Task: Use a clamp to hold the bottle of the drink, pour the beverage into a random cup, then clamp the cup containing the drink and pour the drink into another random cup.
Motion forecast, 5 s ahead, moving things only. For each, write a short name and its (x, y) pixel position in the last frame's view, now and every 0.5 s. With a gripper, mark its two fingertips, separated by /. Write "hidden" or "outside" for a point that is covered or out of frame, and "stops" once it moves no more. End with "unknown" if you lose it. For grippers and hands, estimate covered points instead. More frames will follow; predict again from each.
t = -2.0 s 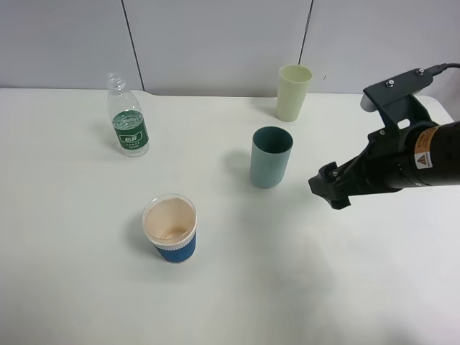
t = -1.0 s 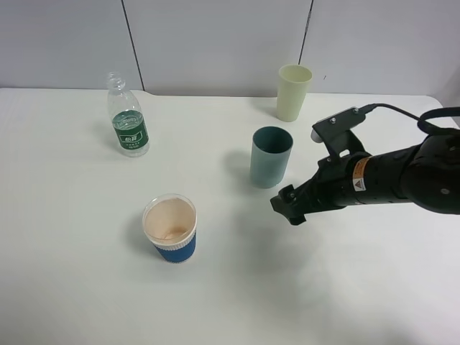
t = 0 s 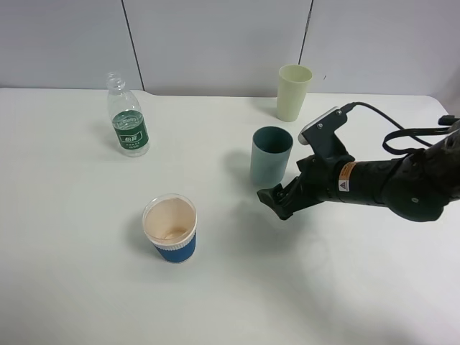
teal plastic cup: (271, 157) (271, 157) (271, 157) (271, 157) (271, 157) (271, 157) (271, 154) (272, 142) (273, 130) (267, 121) (239, 120)
black robot gripper: (258, 193)/(297, 162) (252, 189)/(291, 160) (249, 185)/(287, 156) (248, 185)/(286, 155) (245, 183)/(283, 154) (241, 178)/(279, 150) (238, 172)/(277, 145) (240, 159)/(278, 134) (243, 147)/(280, 124) (240, 137)/(276, 114) (216, 140)/(249, 112)

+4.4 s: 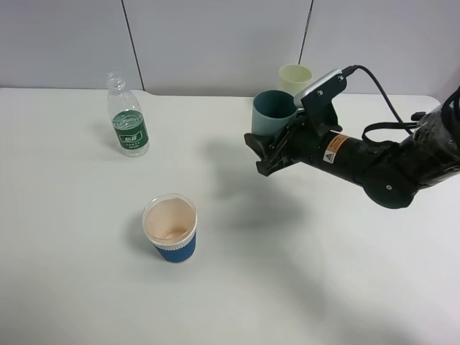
teal plastic cup: (273, 121) (245, 120) (216, 120) (188, 119) (182, 124) (177, 129) (171, 134) (166, 141) (165, 143) stops
black robot gripper: (245, 137)/(281, 115) (221, 140)/(255, 112) (196, 143)/(228, 110) (172, 146)/(202, 107) (171, 150)/(193, 103) (171, 154)/(185, 100) (170, 159)/(172, 104) (173, 164)/(153, 114) (174, 164)/(149, 116) (176, 162)/(148, 117) (178, 160)/(146, 118)

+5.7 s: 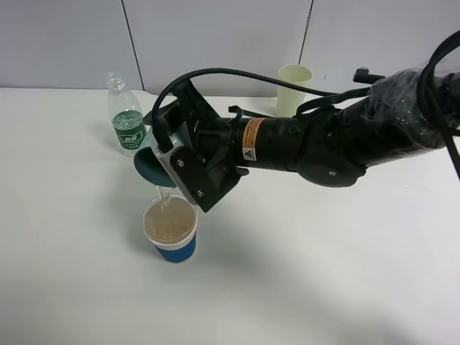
teal plastic cup: (164, 146) (162, 142) (159, 137) (156, 133) (160, 116) (188, 98) (230, 98) (248, 120) (249, 141) (248, 151) (247, 156)
black robot gripper: (180, 157)/(144, 119) (182, 146)/(136, 116) (183, 130)/(127, 114) (179, 129)/(128, 109) (162, 134)/(156, 92) (165, 123)/(202, 90) (202, 119)/(239, 93) (221, 136)/(256, 115) (222, 153)/(256, 134) (222, 162)/(256, 142) (222, 167)/(255, 147)

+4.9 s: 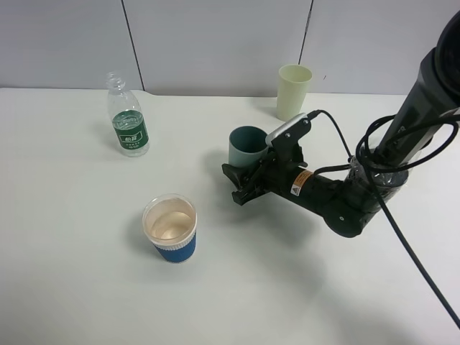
black robot gripper: (222, 166)/(255, 147) (219, 175)/(257, 147) (221, 159)/(258, 131) outside outside outside outside outside outside outside outside

